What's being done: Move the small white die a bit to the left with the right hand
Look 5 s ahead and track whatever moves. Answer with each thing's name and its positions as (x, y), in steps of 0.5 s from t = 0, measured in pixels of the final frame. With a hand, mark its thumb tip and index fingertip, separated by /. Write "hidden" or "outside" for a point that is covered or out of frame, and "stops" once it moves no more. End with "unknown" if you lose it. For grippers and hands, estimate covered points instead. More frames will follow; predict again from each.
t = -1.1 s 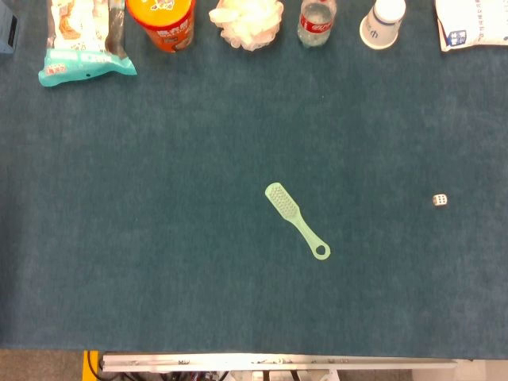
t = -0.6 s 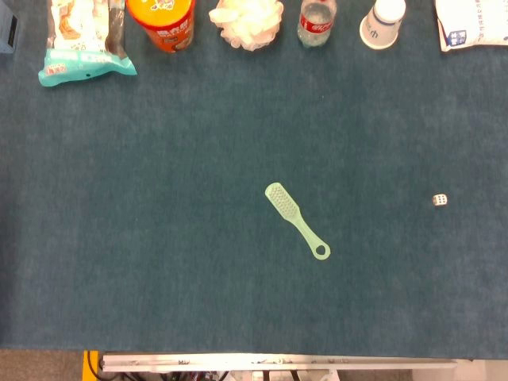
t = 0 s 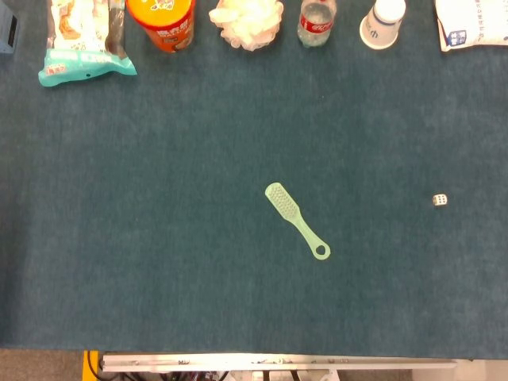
small white die: (440, 200) (440, 200) (440, 200) (440, 200) (440, 200) (440, 200) (440, 200) (439, 200) (433, 202) (428, 203) (424, 204)
five-fingered robot hand: outside (506, 201)/(494, 179) (506, 216)/(493, 194) (505, 224)/(491, 204) (493, 223)/(475, 202) (482, 220)/(465, 200) (474, 219)/(457, 199) (467, 219)/(449, 200) (459, 221)/(441, 202) (452, 221)/(434, 202) (451, 221)/(433, 201)

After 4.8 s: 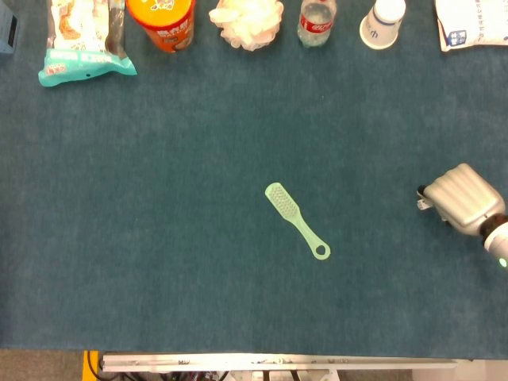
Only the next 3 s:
small white die: (425, 204) (423, 203) (423, 203) (418, 205) (414, 207) (409, 209) (407, 210)
five-fingered robot hand: (446, 221)/(429, 202) (457, 221)/(439, 200) (453, 219)/(435, 199) (445, 221)/(426, 201) (438, 223)/(419, 204) (435, 226)/(416, 205) (471, 218)/(449, 189)

